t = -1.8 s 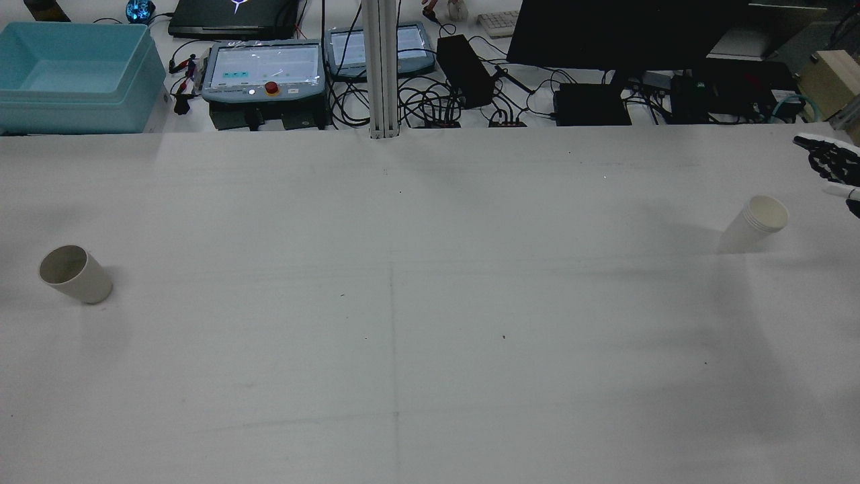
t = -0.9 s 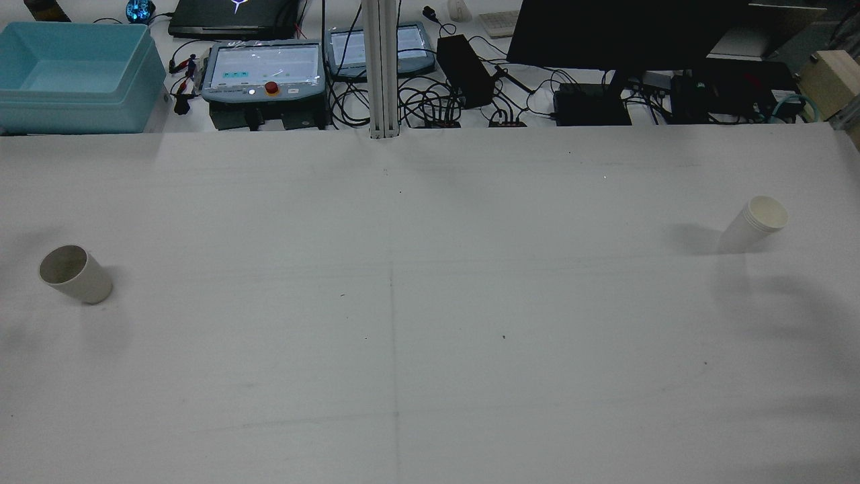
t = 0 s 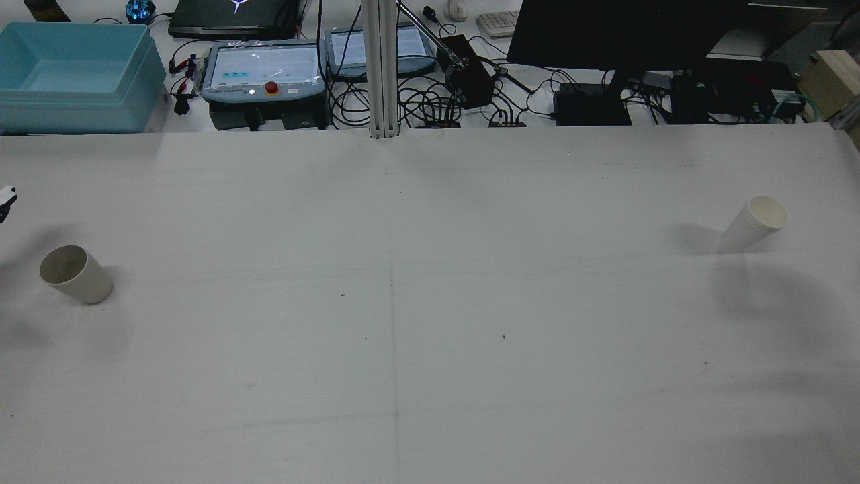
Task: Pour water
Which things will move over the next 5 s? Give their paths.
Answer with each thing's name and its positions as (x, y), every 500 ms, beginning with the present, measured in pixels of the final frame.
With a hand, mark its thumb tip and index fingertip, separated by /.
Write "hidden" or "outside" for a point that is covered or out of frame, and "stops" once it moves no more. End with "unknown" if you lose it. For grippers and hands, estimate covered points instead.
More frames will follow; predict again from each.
beige paper cup: (75, 274) (75, 274) (75, 274) (75, 274) (75, 274) (75, 274) (75, 274) (75, 271) (74, 266) (73, 258) (67, 249)
left robot hand: (0, 302)/(15, 187) (23, 307)/(60, 187) (41, 310)/(83, 193) (50, 314)/(93, 198) (59, 318)/(102, 202) (63, 319)/(110, 217) (63, 319)/(109, 241) (68, 316)/(99, 257) (84, 295)/(99, 251) (89, 278)/(98, 242) (82, 263)/(88, 230)

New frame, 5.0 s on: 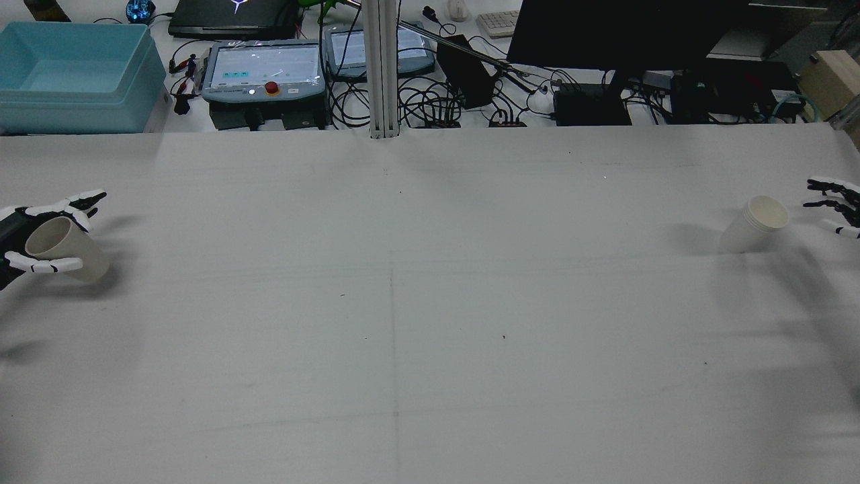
beige paper cup: (67, 249) (65, 245) (62, 243) (61, 243) (75, 231) (89, 219) (144, 213) (210, 208) (263, 209) (305, 216) (273, 220)
white paper cup: (754, 223) (754, 223) (755, 223) (746, 219) (772, 159) (798, 98) (722, 56) (621, 18) (513, 44) (400, 126) (458, 113)
left robot hand: (82, 263)/(89, 230) (78, 259)/(85, 226) (77, 257)/(82, 223) (76, 256)/(82, 222) (90, 244)/(97, 211) (105, 232)/(112, 200) (162, 228)/(171, 196) (229, 227)/(240, 193) (283, 231)/(294, 197) (325, 240)/(337, 205) (294, 243)/(305, 209)
right robot hand: (836, 231)/(809, 179) (803, 247)/(788, 180) (745, 247)/(737, 179) (719, 245)/(712, 185) (747, 190)/(737, 140) (774, 135)/(761, 95) (702, 89)/(690, 58) (605, 46)/(595, 23) (509, 74)/(493, 36) (414, 163)/(386, 89) (466, 156)/(443, 83)

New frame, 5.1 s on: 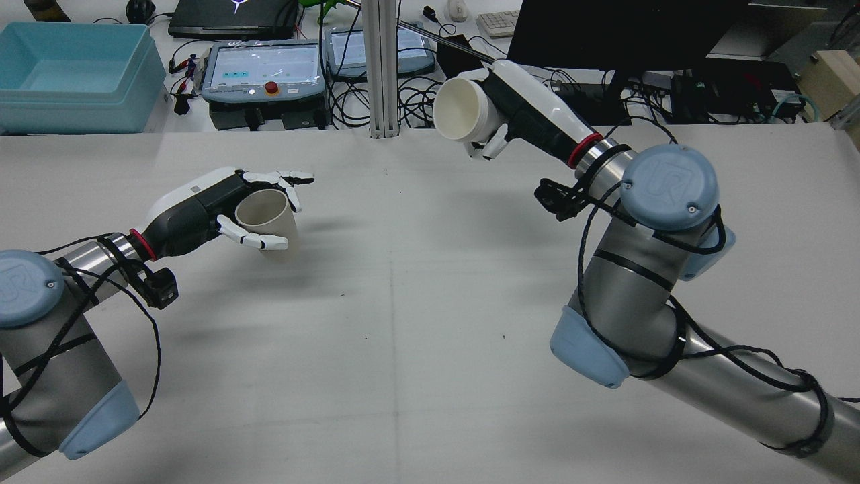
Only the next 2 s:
beige paper cup: (267, 221) (158, 216) (96, 224) (79, 219) (75, 223)
white paper cup: (469, 110) (685, 78) (783, 123) (793, 150) (790, 155)
left robot hand: (288, 243)/(298, 210) (176, 234)/(188, 200) (113, 246)/(124, 208) (99, 242)/(109, 203) (95, 249)/(105, 208)
right robot hand: (476, 155)/(454, 82) (664, 117)/(654, 81) (754, 150)/(750, 125) (765, 171)/(762, 148) (763, 176)/(761, 153)

